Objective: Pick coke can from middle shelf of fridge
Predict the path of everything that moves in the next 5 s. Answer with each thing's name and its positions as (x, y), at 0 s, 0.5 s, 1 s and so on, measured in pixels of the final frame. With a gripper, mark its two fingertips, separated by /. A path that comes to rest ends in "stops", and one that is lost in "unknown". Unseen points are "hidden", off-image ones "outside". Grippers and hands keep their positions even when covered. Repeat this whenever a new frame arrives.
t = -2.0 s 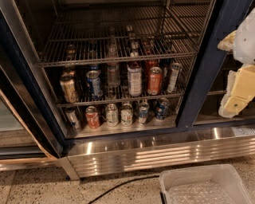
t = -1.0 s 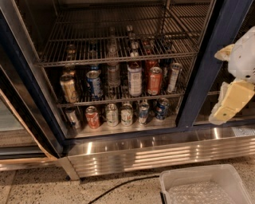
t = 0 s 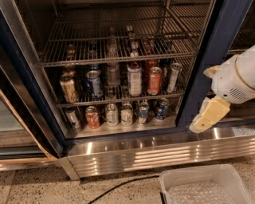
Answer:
robot gripper with yellow fingers: (192, 129)/(204, 73) (177, 136)/(197, 86) (163, 136)/(186, 93) (162, 135)/(185, 93) (158, 131)/(183, 92) (155, 123)/(183, 88) (152, 119)/(183, 86) (148, 115)/(183, 87) (145, 113)/(183, 87) (144, 113)/(182, 88) (143, 112)/(183, 89)

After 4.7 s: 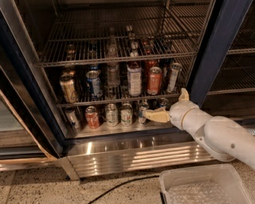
robot gripper with yellow fingers: (144, 113)/(182, 89) (143, 111)/(184, 89) (143, 107)/(179, 88) (142, 105)/(178, 86) (143, 99)/(172, 84) (142, 97)/(170, 82) (141, 95)/(168, 80) (141, 93)/(167, 78) (141, 91)/(166, 78) (142, 90)/(165, 77) (142, 88)/(165, 76)

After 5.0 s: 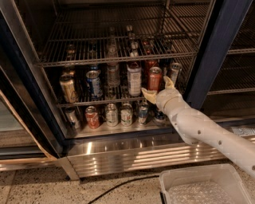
slim silver can: (174, 78) (174, 78) (174, 78) (174, 78) (175, 77) (180, 77) stops
robot gripper with yellow fingers: (142, 88)/(165, 76) (141, 85)/(167, 74) (141, 84)/(166, 72) (141, 83)/(166, 71) (142, 83)/(167, 72) (146, 82)/(171, 72) (143, 83)/(168, 71) (141, 83)/(165, 71) (142, 82)/(165, 71) (143, 81)/(165, 71) (144, 80)/(165, 71)

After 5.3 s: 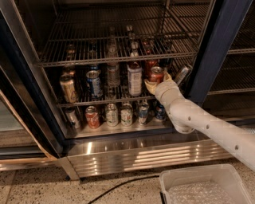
red coke can: (156, 80) (156, 80) (155, 80) (156, 80) (157, 80) (157, 81) (158, 81) (162, 84) (164, 89) (165, 94) (167, 99)
robot gripper with yellow fingers: (145, 80)/(165, 71) (146, 80)/(165, 72) (145, 80)/(164, 72) (147, 79)/(165, 73) (147, 79)/(167, 72) (147, 78)/(167, 72) (147, 79)/(167, 73) (152, 82)/(172, 75) (154, 87)/(174, 78) (155, 93)/(175, 82) (155, 100)/(176, 86)

